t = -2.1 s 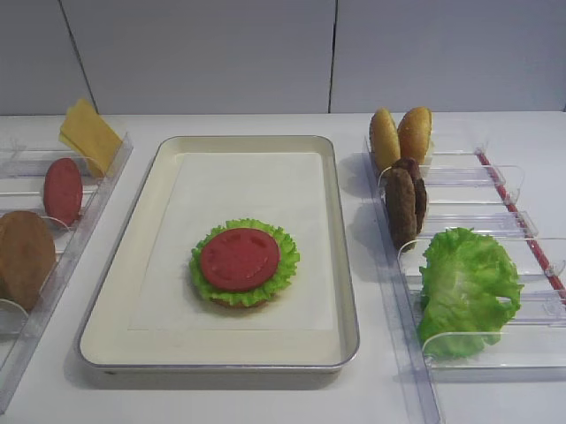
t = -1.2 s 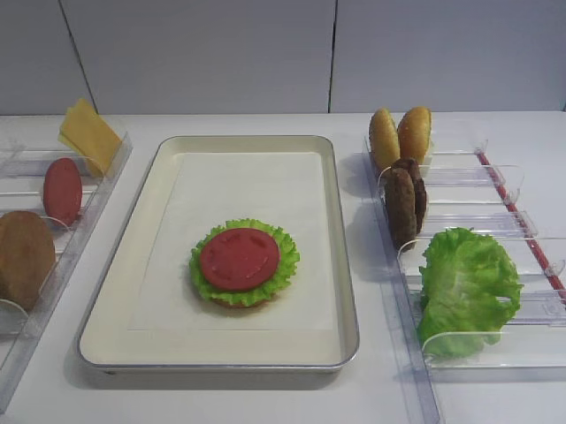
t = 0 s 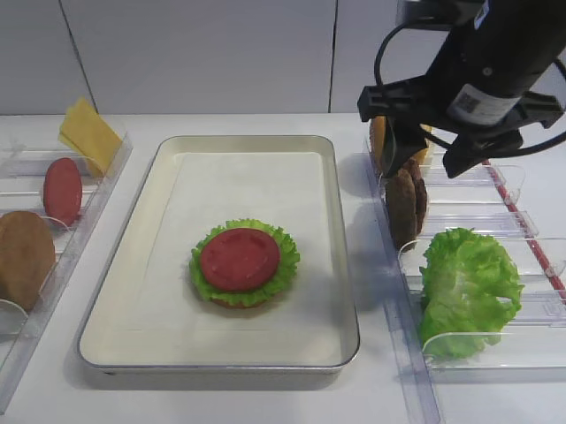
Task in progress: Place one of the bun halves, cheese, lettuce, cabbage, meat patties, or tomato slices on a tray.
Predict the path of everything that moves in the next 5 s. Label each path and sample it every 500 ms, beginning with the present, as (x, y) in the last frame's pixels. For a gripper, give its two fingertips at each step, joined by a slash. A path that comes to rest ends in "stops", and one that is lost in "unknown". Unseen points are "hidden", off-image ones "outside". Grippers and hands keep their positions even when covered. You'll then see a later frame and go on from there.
brown meat patty: (401, 208) (401, 208) (401, 208) (401, 208) (401, 207) (403, 196) (405, 186) (372, 177) (276, 170) (245, 186) (233, 210)
robot's right gripper: (389, 168)/(438, 169) (375, 188)/(423, 190) (364, 206)/(410, 209) (383, 207)/(404, 208) (394, 210)/(409, 210) (398, 211)/(413, 210) (414, 189)/(429, 188) (379, 159)/(394, 159) (272, 136)/(285, 140) (229, 188)/(240, 196) (227, 214)/(238, 222)

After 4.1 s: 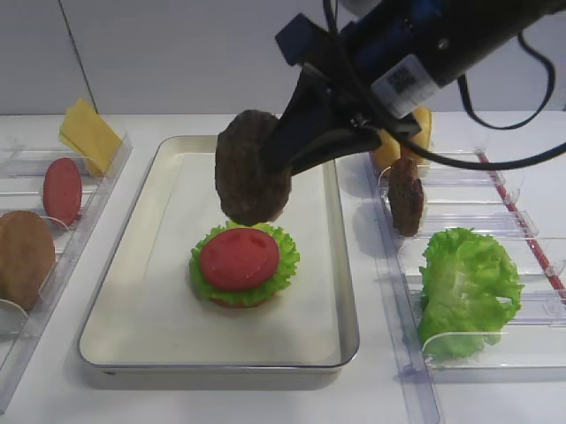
brown meat patty: (253, 168) (242, 192) (231, 215) (220, 239) (227, 242) (234, 244) (239, 247) (242, 249) stops
robot's right gripper: (261, 156)/(273, 161) (228, 197)/(239, 205) (229, 217)/(239, 225) (231, 228)/(241, 235) (239, 233)/(249, 240) (253, 233)/(263, 239) (260, 237)/(272, 243) (258, 235)/(282, 246) (275, 224)/(301, 233) (306, 165)/(336, 167) (401, 68)/(440, 63)

